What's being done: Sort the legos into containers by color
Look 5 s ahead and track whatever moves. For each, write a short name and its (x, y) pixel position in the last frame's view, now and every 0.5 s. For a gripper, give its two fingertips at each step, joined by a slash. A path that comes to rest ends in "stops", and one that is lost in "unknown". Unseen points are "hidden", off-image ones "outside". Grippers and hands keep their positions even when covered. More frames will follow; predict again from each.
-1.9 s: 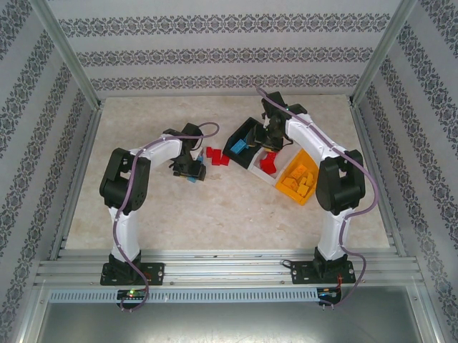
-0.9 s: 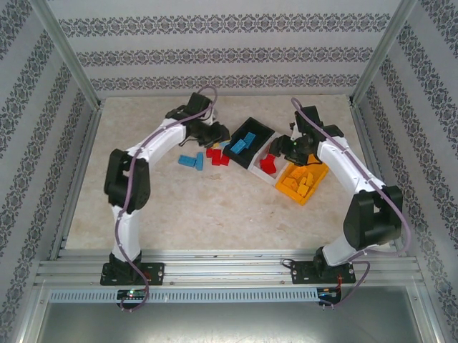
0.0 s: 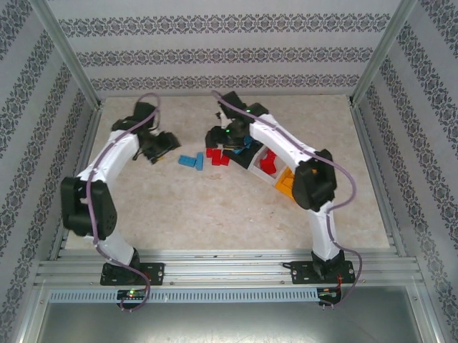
narrow blue lego brick: (200, 161) (200, 161) (200, 161) (208, 157) (256, 136) (251, 148) (249, 152) stops
wide blue lego brick: (187, 161) (187, 161) (187, 161) (187, 161) (187, 161) (189, 160) (191, 161) (213, 150) (248, 132) (255, 131) (254, 134)
robot's left gripper: (166, 157)/(179, 148) (147, 181)/(159, 171) (148, 181)/(160, 170) (154, 181)/(167, 169) (174, 165)/(185, 153) (180, 163)/(190, 152) (183, 161)/(188, 156) (192, 152)/(196, 145) (237, 121)/(242, 113) (224, 133)/(234, 124) (199, 144)/(210, 142)
robot's right gripper: (211, 146)/(226, 148) (194, 163)/(207, 164) (196, 165)/(205, 165) (205, 160)/(209, 160) (244, 134)/(251, 136) (248, 136)/(260, 139) (252, 142)/(264, 146) (260, 150)/(272, 154) (271, 150)/(285, 155) (258, 150)/(272, 155) (254, 153)/(267, 157)

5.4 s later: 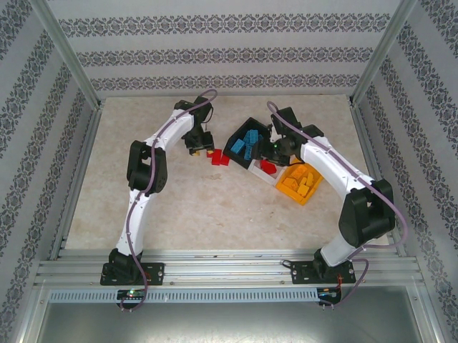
small red lego brick: (209, 152) (210, 152) (210, 152) (210, 152) (206, 156) (203, 160) (219, 150) (258, 141) (281, 164) hidden hidden
robot's left gripper: (199, 155)/(208, 153) (202, 154)/(212, 152) (206, 148)/(215, 146) (205, 149)/(215, 147) (198, 161)/(207, 158) (198, 160)/(205, 159) (203, 150)/(210, 148) (252, 141)/(260, 138) (252, 151)/(266, 147) (203, 157)/(216, 158) (207, 159)/(219, 160)
robot's right gripper: (254, 157)/(267, 161) (250, 159)/(264, 162) (250, 160)/(264, 163) (251, 160)/(264, 163) (250, 159)/(263, 163) (250, 159)/(263, 163) (252, 158)/(265, 162) (291, 156)/(303, 163) (287, 160)/(300, 167) (272, 163)/(284, 169) (267, 161)/(280, 166)

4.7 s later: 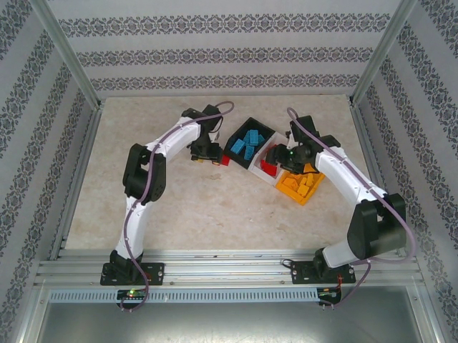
narrow blue lego brick: (249, 152) (249, 152) (249, 152) (249, 152) (249, 152) (249, 152) (249, 152) (241, 153) (231, 155) (221, 156) (218, 158)
wide blue lego brick: (254, 136) (254, 136) (254, 136) hidden hidden hidden (254, 136) (246, 138) (236, 140) (225, 141) (221, 143)
small red lego brick: hidden hidden hidden hidden hidden (278, 161) (278, 161) (271, 162) (261, 162) (252, 162) (249, 162)
long red lego brick: (218, 157) (218, 157) (205, 164) (232, 161) (259, 157) (275, 155) (275, 155) (267, 156) (257, 157) (248, 158) (244, 158)
black bin: (249, 143) (249, 143) (249, 143) (249, 143) (249, 143) (249, 143) (250, 142) (241, 144) (230, 146) (219, 148) (216, 150)
white bin: (275, 159) (275, 159) (275, 159) (275, 159) (275, 159) (275, 159) (275, 159) (267, 159) (256, 160) (246, 160) (244, 161)
orange bin: (303, 177) (303, 177) (303, 177) (303, 177) (303, 177) (303, 177) (303, 177) (295, 176) (286, 175) (276, 174) (275, 173)
robot's left gripper: (202, 161)/(215, 163) (208, 158)/(220, 159) (200, 165)/(208, 165) (202, 155)/(210, 153) (263, 145)/(272, 142) (249, 150)/(261, 150) (207, 170)/(222, 176) (215, 161)/(229, 167) (219, 158)/(227, 161) (187, 168)/(194, 169) (180, 172)/(187, 172)
robot's right gripper: (269, 162)/(281, 167) (267, 161)/(280, 166) (264, 161)/(277, 167) (262, 159)/(275, 164) (285, 160)/(298, 167) (285, 161)/(297, 168) (274, 161)/(287, 168) (268, 161)/(281, 166) (257, 155)/(271, 160) (242, 153)/(255, 157) (242, 156)/(255, 161)

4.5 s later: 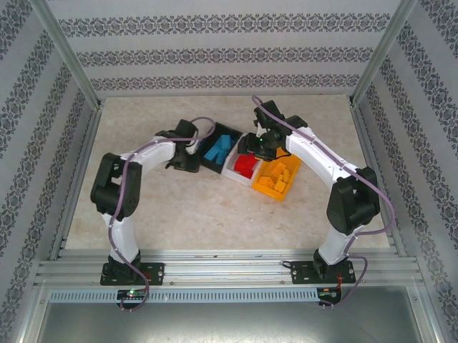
narrow blue lego brick: (221, 156) (218, 158) (215, 160) (214, 161) (219, 158) (224, 155) (222, 167) (207, 177) stops
wide blue lego brick: (225, 141) (221, 143) (217, 145) (214, 146) (219, 143) (225, 140) (221, 151) hidden (203, 160) stops
small red lego brick: (252, 162) (249, 162) (245, 162) (244, 162) (248, 160) (253, 158) (251, 164) (238, 171) stops
long red lego brick: (248, 158) (244, 158) (241, 158) (240, 158) (246, 156) (252, 155) (253, 162) (238, 165) stops
red lego brick: hidden hidden hidden (184, 177) hidden hidden hidden hidden (239, 174) stops
black bin: (219, 148) (216, 150) (213, 152) (211, 153) (216, 150) (221, 146) (217, 158) (202, 168) stops
white bin: (246, 160) (244, 161) (242, 161) (241, 161) (246, 159) (250, 158) (248, 166) (235, 172) stops
robot's left gripper: (188, 168)/(195, 169) (180, 172)/(187, 172) (179, 176)/(187, 176) (180, 178)/(188, 179) (180, 179)/(187, 179) (179, 182)/(186, 182) (174, 170)/(182, 171) (220, 170)/(228, 171) (231, 163)/(243, 165) (208, 141)/(228, 143) (148, 155)/(175, 151)
robot's right gripper: (242, 153)/(255, 157) (242, 156)/(255, 161) (243, 154)/(256, 159) (250, 159)/(265, 162) (249, 162)/(259, 165) (256, 160)/(261, 162) (263, 168)/(267, 170) (253, 164)/(264, 168) (281, 160)/(293, 169) (287, 150)/(302, 160) (291, 147)/(314, 149)

